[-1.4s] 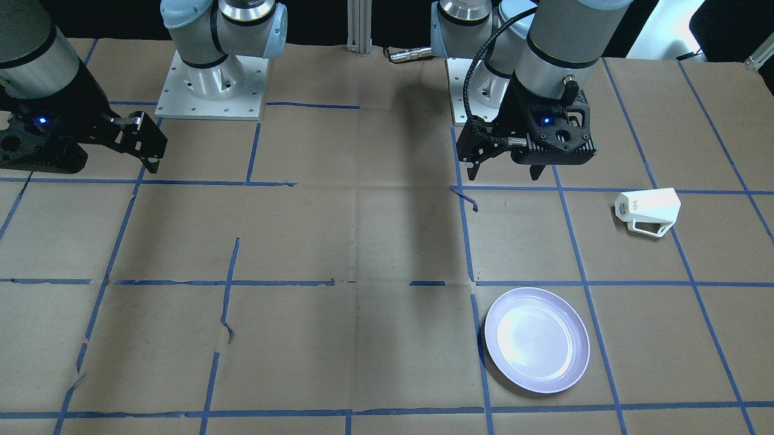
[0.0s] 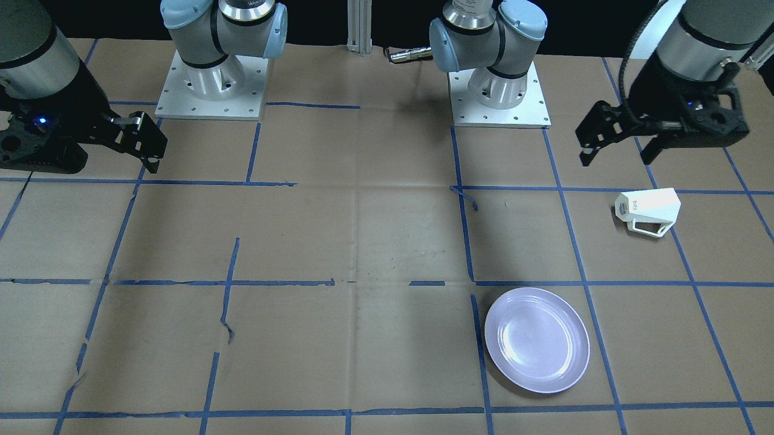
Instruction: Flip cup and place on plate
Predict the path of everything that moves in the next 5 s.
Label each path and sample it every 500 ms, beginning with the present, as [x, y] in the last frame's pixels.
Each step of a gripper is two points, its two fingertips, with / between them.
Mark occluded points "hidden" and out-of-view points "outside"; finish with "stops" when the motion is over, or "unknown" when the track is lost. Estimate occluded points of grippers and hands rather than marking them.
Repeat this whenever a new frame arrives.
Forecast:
white faceted cup with handle: [647, 210] [647, 210] [647, 210] [647, 210] [647, 210] [647, 210] [647, 210] [648, 210] [650, 209] [657, 202] [673, 187]
robot's left gripper: [642, 161]/[586, 162] [762, 139]/[710, 136] outside/[752, 118] [767, 153]/[735, 140] [709, 183]/[696, 165] [680, 202]/[677, 183] [658, 204]/[664, 184] [655, 204]/[661, 189] [660, 201]/[661, 197] [667, 191]/[668, 190] [697, 160]/[697, 159]

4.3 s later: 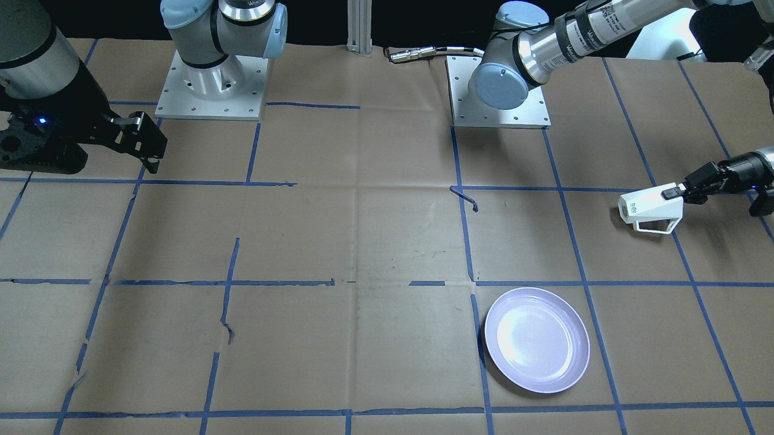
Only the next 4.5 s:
white faceted cup with handle: [651, 208] [667, 193] [683, 177] [700, 162] [659, 214] [612, 274] [577, 315] [554, 337] [549, 342] [549, 342]
robot's left gripper: [663, 197]/[663, 196] [683, 173]/[684, 172] [714, 144]/[714, 143] [707, 163]/[706, 162] [656, 217]/[654, 217] [589, 264]/[586, 264] [553, 309]/[550, 309] [529, 334]/[527, 334] [544, 333]/[521, 329] [584, 293]/[528, 286]

